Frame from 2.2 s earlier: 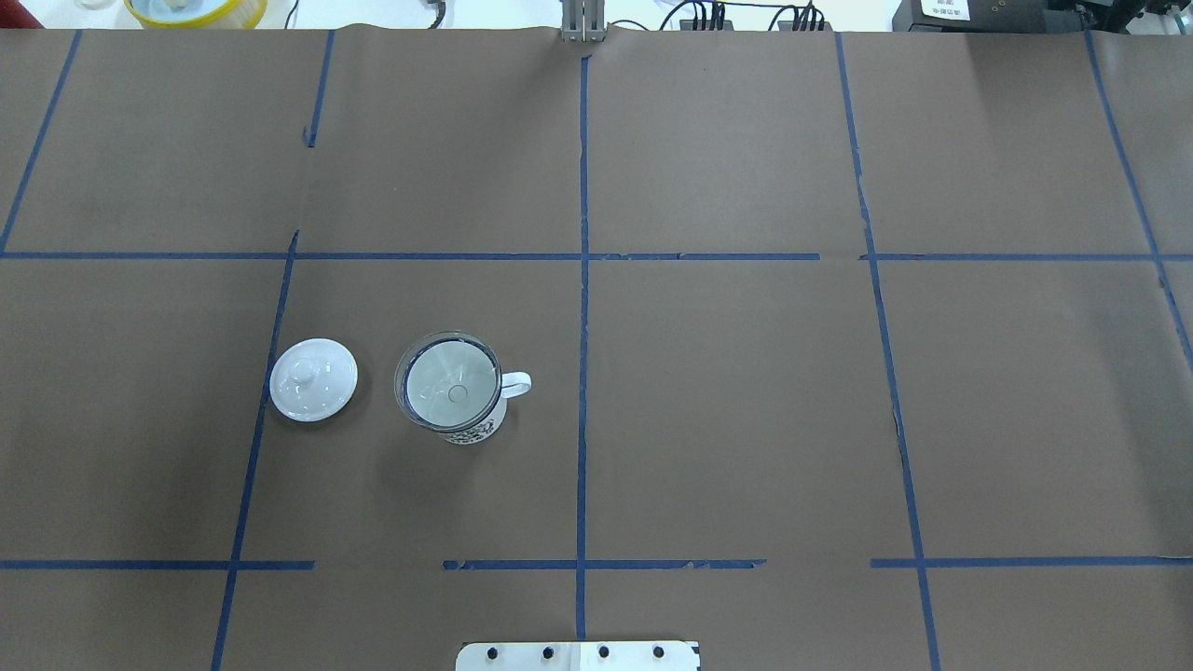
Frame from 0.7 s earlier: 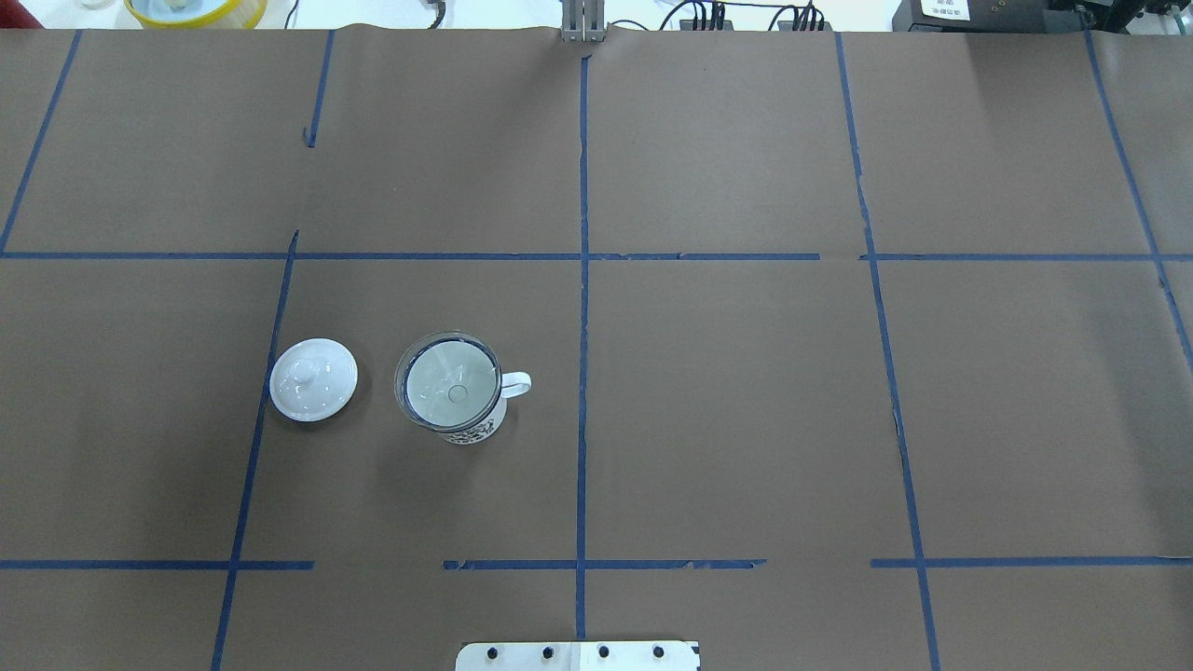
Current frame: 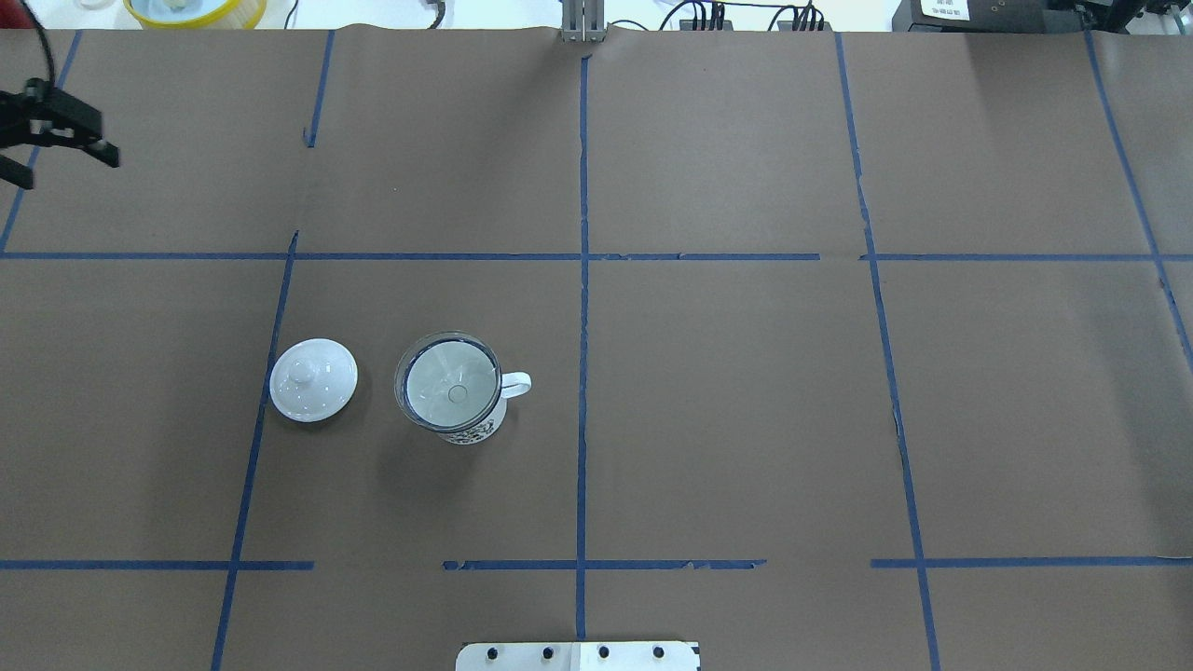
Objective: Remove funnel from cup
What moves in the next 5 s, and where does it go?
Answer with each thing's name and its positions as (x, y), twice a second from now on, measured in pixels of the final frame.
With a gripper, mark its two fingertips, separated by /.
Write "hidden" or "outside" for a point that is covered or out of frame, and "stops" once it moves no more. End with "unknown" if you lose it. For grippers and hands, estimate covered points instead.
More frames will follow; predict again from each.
clear funnel: (449, 384) (449, 384) (449, 384) (449, 384) (449, 384) (449, 390) (446, 387) (420, 326) (391, 209) (381, 130) (383, 139)
robot's left gripper: (38, 184)/(118, 164) (277, 242)/(344, 188) (395, 323)/(452, 262) (447, 353)/(496, 295) (456, 375)/(498, 328) (475, 366)/(487, 351) (483, 355)/(486, 352) (461, 304)/(464, 301) (424, 140)/(427, 137) (405, 78)/(407, 75) (381, 92)/(382, 89)

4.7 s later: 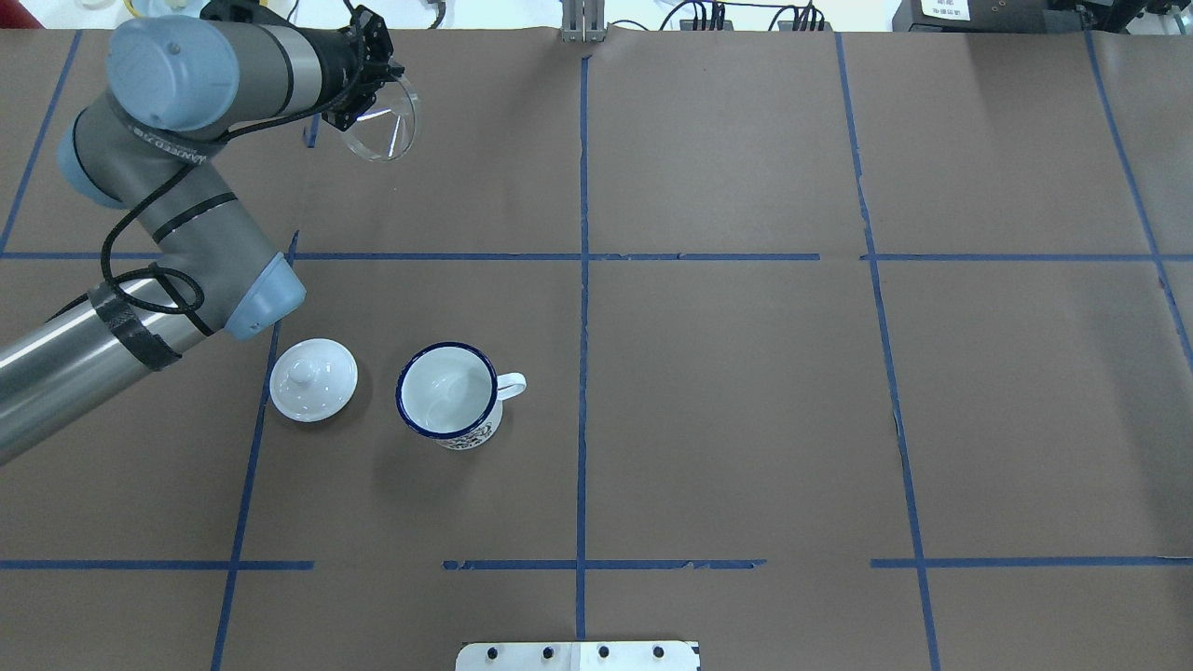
clear funnel: (380, 119) (385, 158) (389, 182) (391, 188) (385, 185) stops
robot's left gripper: (395, 75)/(396, 72) (383, 116)/(384, 114) (396, 151)/(398, 146) (389, 169)/(402, 133) (364, 220)/(394, 161) (276, 289)/(323, 232) (258, 360)/(323, 317) (289, 402)/(354, 366) (290, 394)/(348, 363) (286, 392)/(343, 363) (288, 390)/(337, 366)

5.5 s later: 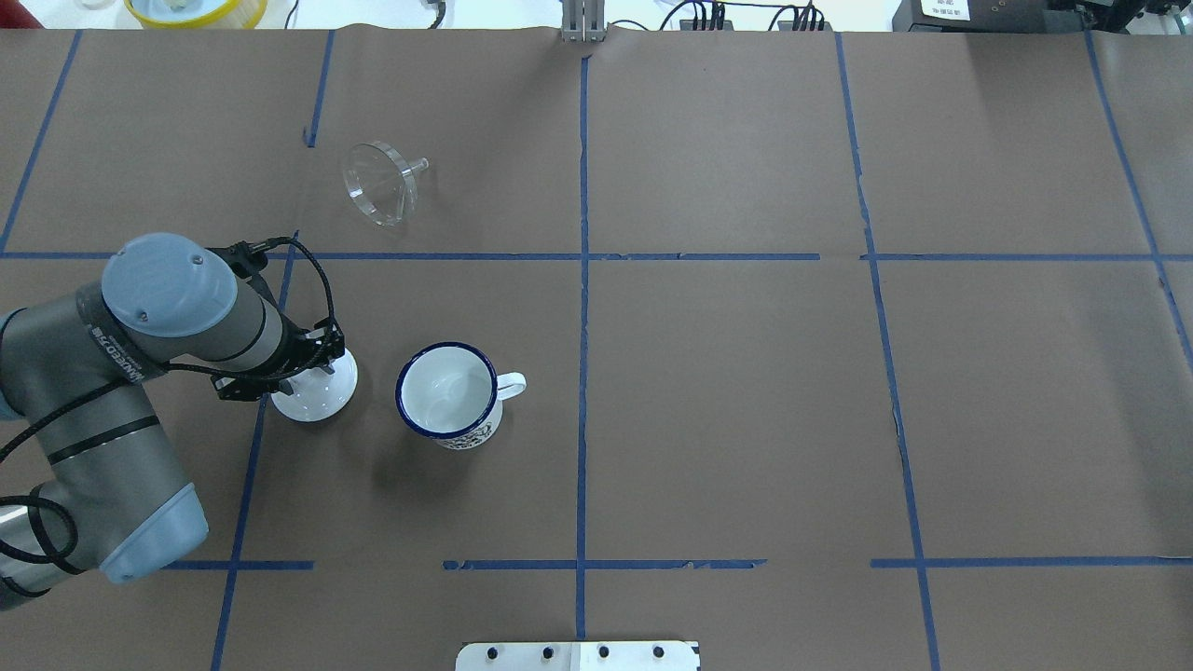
white lid: (313, 378) (313, 378) (312, 352) (331, 303) (399, 313) (431, 356) (439, 371) (440, 376) (441, 382) (443, 388) (445, 391)
robot's left gripper: (290, 387)/(329, 368) (290, 384)/(325, 366) (288, 361)/(313, 347) (312, 302)/(340, 285) (384, 315)/(410, 296) (415, 360)/(440, 341) (421, 370)/(446, 351) (422, 375)/(448, 357) (423, 381)/(449, 362) stops

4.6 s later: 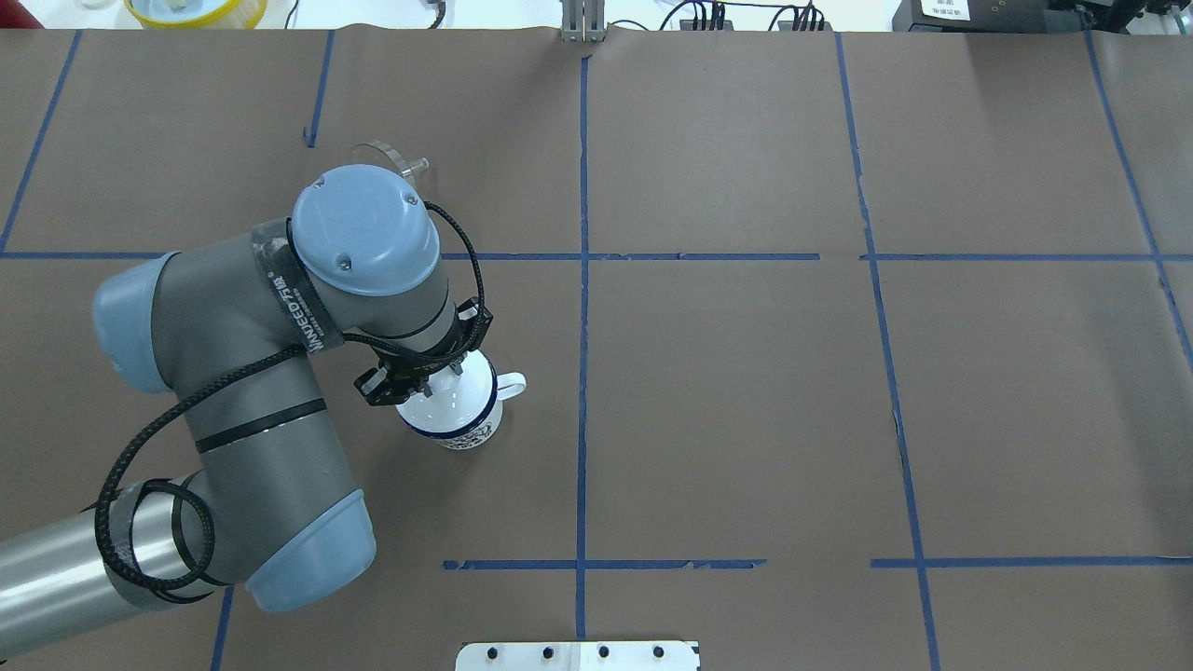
robot's left gripper: (427, 387)/(453, 369) (428, 389)/(454, 371) (426, 397)/(456, 377) (404, 392)/(466, 352) (274, 242)/(352, 219) outside/(55, 132) outside outside outside outside outside

